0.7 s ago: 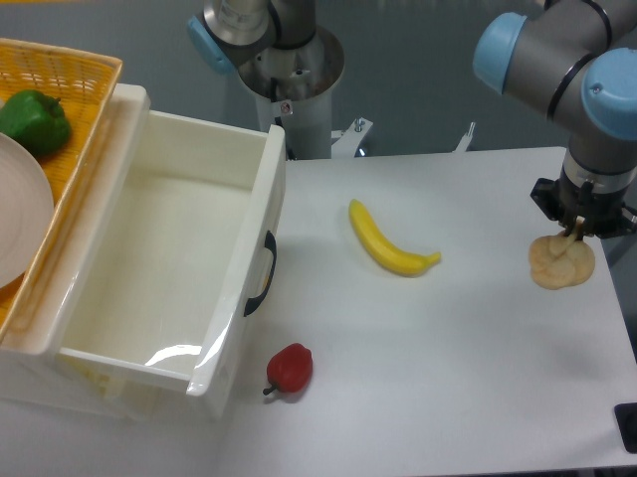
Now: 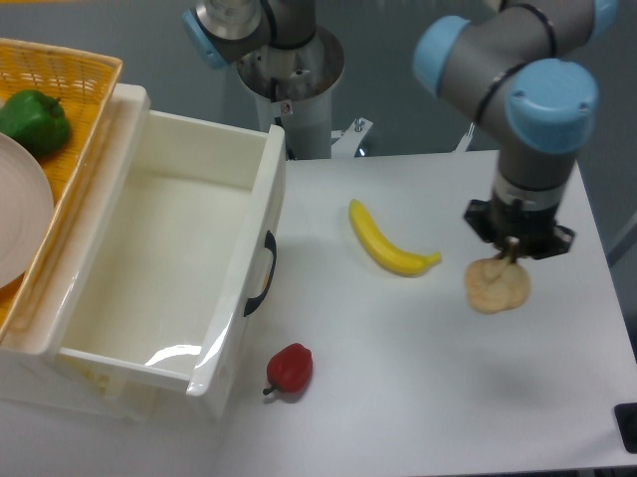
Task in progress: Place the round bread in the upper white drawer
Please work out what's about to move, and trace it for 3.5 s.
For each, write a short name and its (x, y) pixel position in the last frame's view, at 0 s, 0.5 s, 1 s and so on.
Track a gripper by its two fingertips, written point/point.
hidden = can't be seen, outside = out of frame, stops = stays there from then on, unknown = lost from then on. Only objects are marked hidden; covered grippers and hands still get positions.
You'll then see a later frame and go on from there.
round bread: (497, 284) (378, 279) (259, 273) (185, 268) (183, 267) (195, 269) stops
gripper: (509, 257)/(509, 257) (408, 249)/(408, 249) (262, 243)/(262, 243) (199, 245)/(179, 236) (200, 246)/(141, 218) (182, 244)/(121, 214) (283, 231)/(222, 214) (413, 216)/(346, 211)

